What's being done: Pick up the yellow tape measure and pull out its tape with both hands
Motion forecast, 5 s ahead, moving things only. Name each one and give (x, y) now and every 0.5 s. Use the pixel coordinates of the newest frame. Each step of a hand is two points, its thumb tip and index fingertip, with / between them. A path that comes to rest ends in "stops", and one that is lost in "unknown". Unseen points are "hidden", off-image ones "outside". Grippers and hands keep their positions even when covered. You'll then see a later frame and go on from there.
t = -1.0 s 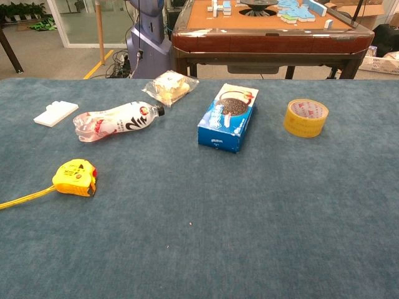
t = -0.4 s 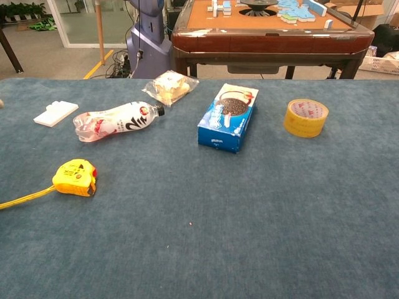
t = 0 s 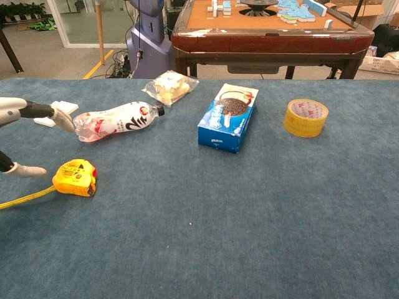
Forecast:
yellow tape measure: (75, 178) (75, 178) (75, 178) (77, 178) (84, 159) (102, 119) (131, 92) (139, 79) (134, 70) (136, 72) (132, 69)
left robot hand: (46, 172)/(73, 130) (59, 188)/(84, 149) (69, 194)/(90, 158) (72, 193)/(89, 163) (81, 173)/(92, 145) (100, 131)/(106, 102) (131, 104)/(129, 76) (139, 89)/(134, 64) (136, 80)/(130, 57) (138, 82)/(131, 58) (133, 79)/(127, 56)
right robot hand: outside outside outside outside outside outside (238, 59)/(237, 2) (183, 65)/(185, 13) (150, 69)/(155, 20) (144, 64)/(150, 14) (145, 62)/(154, 14)

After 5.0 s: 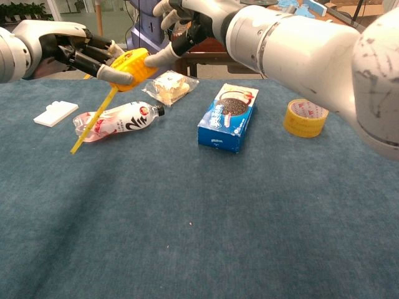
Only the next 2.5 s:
yellow tape measure: (132, 69) (127, 70) (124, 69) (122, 72) (113, 82) (104, 91)
left robot hand: (133, 79)/(127, 56) (127, 80)/(121, 57) (123, 79)/(117, 57) (122, 81)/(116, 59) (113, 91)/(109, 69) (103, 100)/(102, 77)
right robot hand: (145, 62)/(154, 14) (149, 53)/(156, 22) (160, 30)/(159, 29) (162, 31)/(164, 30) (174, 26)/(176, 23) (186, 16)/(188, 14)

